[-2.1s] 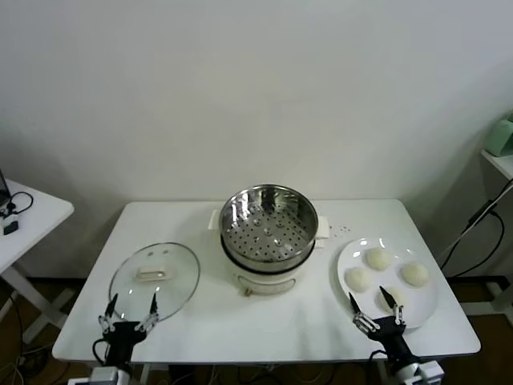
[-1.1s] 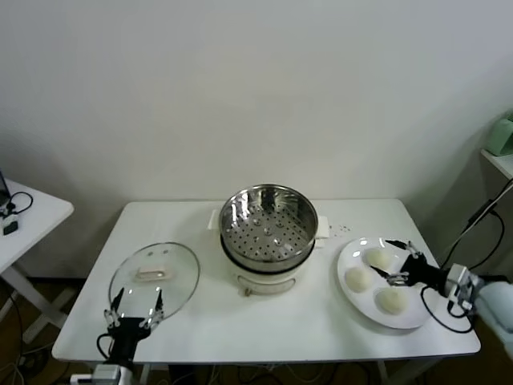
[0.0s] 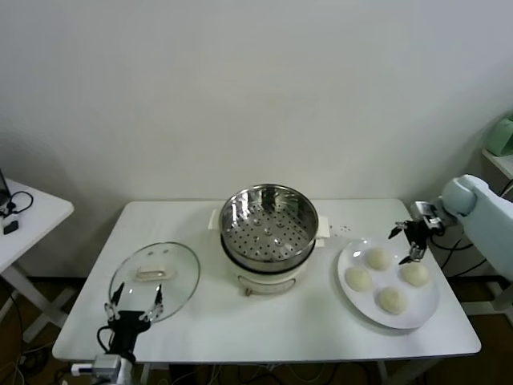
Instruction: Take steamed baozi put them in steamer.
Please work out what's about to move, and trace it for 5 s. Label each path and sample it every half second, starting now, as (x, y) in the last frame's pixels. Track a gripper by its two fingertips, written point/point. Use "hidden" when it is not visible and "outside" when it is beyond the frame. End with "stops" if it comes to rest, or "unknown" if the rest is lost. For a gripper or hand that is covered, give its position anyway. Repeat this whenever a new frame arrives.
white baozi: (378, 258) (378, 258) (378, 258) (377, 255) (374, 237) (344, 198) (293, 192) (268, 202) (268, 210) stops
robot's right gripper: (387, 240)/(396, 266) (377, 245)/(386, 270) (373, 248)/(382, 273) (375, 250)/(382, 269) (371, 225)/(384, 243) (330, 188)/(352, 199) (270, 192)/(294, 196) (256, 203)/(279, 205) (256, 212)/(279, 214) (251, 212)/(279, 213) (261, 200)/(290, 201)

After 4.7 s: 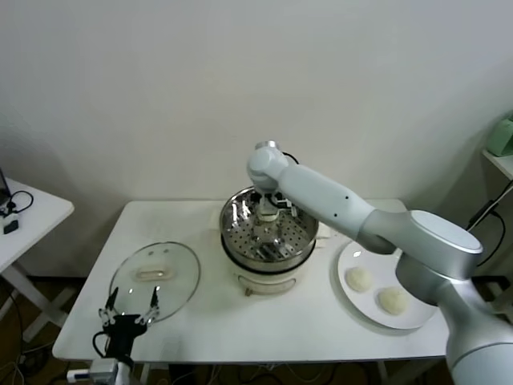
white baozi: (358, 279) (358, 279) (358, 279) (358, 279) (358, 279) (359, 275) (360, 269) (361, 263) (349, 221) (307, 195) (265, 208)
robot's left gripper: (116, 291)/(153, 289) (115, 289)/(152, 288) (119, 282)/(156, 280) (120, 281)/(156, 279) (119, 282)/(155, 280) (119, 282)/(155, 280) (119, 283)/(155, 280) (119, 283)/(155, 280) (124, 280)/(160, 278) (128, 278)/(164, 275) (122, 281)/(158, 278)
robot's right gripper: (252, 209)/(279, 209) (278, 193)/(307, 201) (335, 208)/(353, 233) (360, 247)/(371, 275) (358, 262)/(367, 289) (355, 267)/(364, 294) (354, 271)/(360, 291) (356, 260)/(362, 280) (351, 211)/(354, 231) (304, 180)/(307, 200) (255, 204)/(260, 224)

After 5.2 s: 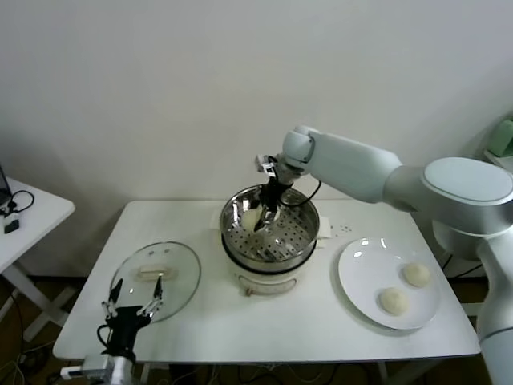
white baozi: (252, 220) (252, 229) (248, 235) stops
white baozi: (392, 300) (392, 300) (392, 300) (392, 300) (392, 300) (392, 300) (392, 300) (392, 300) (392, 300) (392, 297) (390, 274)
robot's left gripper: (120, 282)/(157, 279) (121, 285)/(157, 281) (120, 287)/(156, 283) (120, 287)/(156, 282) (120, 283)/(155, 279) (124, 285)/(160, 282) (123, 292)/(159, 289) stops
robot's right gripper: (249, 214)/(254, 233) (246, 224)/(251, 243) (244, 226)/(250, 248) (250, 217)/(258, 241) (303, 203)/(317, 229) (362, 245)/(376, 274) (388, 276)/(403, 306) (388, 285)/(403, 314) (385, 288)/(401, 317) (384, 290)/(398, 314) (382, 274)/(397, 298)

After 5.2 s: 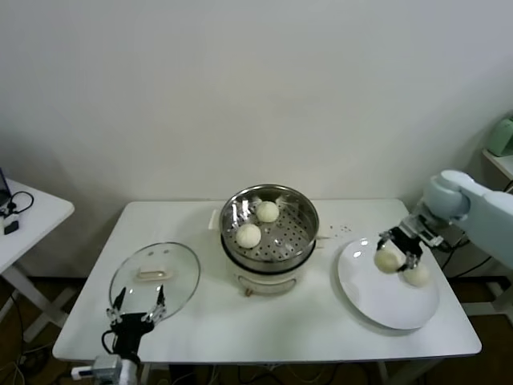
white baozi: (388, 260) (347, 213) (297, 215) (274, 237) (279, 245) stops
robot's left gripper: (123, 291)/(159, 288) (128, 288)/(164, 285) (123, 291)/(160, 288) (126, 296)/(161, 293) (129, 296)/(164, 293) (131, 296)/(166, 293) (134, 294)/(169, 291) (134, 294)/(169, 291) (138, 290)/(173, 288) (144, 284)/(179, 283) (143, 287)/(177, 285)
robot's right gripper: (377, 255)/(395, 277) (336, 202)/(364, 215) (278, 213)/(307, 216) (259, 240)/(286, 237) (265, 252)/(292, 247) (268, 256)/(295, 251) (264, 252)/(295, 247) (282, 221)/(314, 224) (353, 204)/(378, 227) (405, 234)/(422, 262) (417, 254)/(432, 281)

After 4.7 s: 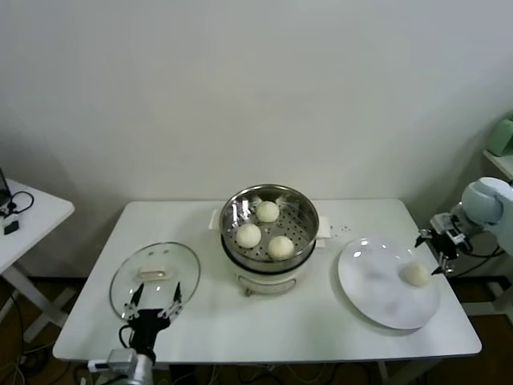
white baozi: (415, 274) (415, 274) (415, 274) (418, 274) (409, 260) (393, 239) (344, 200) (302, 199) (291, 216) (293, 222) (293, 225)
robot's right gripper: (414, 246)/(429, 274) (416, 257)/(430, 284) (410, 262)/(424, 289) (411, 264)/(424, 290) (413, 261)/(424, 284) (394, 238)/(402, 260) (349, 191)/(354, 212) (301, 188)/(306, 209) (284, 207)/(289, 227) (291, 214)/(296, 234) (291, 214)/(297, 235)

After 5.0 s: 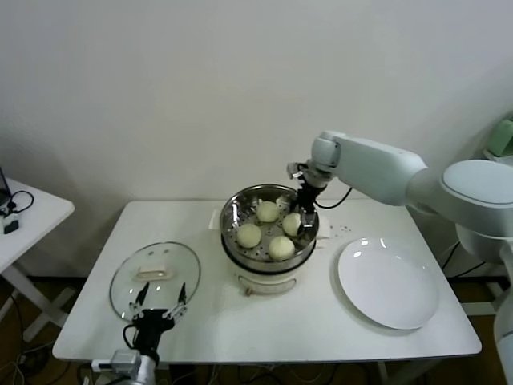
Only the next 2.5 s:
robot's left gripper: (147, 285)/(181, 285) (147, 285)/(182, 285) (146, 284)/(181, 284) (143, 275)/(179, 275) (140, 270)/(177, 270) (134, 269)/(171, 268)
robot's right gripper: (291, 214)/(297, 235) (287, 208)/(294, 231) (284, 193)/(289, 218) (301, 177)/(295, 205) (333, 170)/(313, 193) (368, 205)/(340, 217)

